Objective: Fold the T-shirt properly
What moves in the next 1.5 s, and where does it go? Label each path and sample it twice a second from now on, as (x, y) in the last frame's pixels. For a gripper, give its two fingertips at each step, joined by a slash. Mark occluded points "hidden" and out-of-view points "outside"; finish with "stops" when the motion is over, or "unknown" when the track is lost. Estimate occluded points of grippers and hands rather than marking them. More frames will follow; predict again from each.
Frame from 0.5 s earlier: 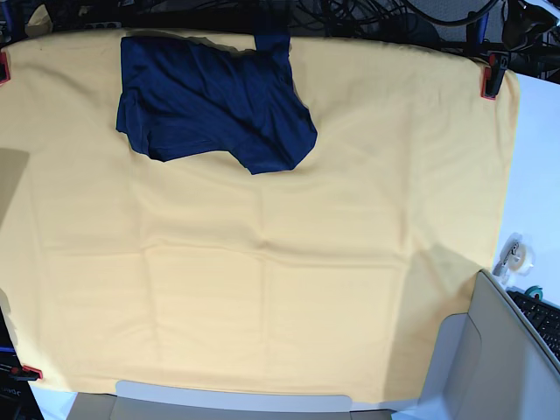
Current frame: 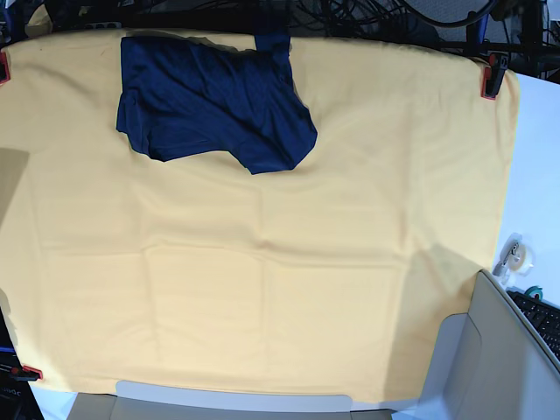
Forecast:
robot's left gripper: (499, 16)/(495, 16) outside (363, 9)/(360, 12) (312, 14)/(309, 16)

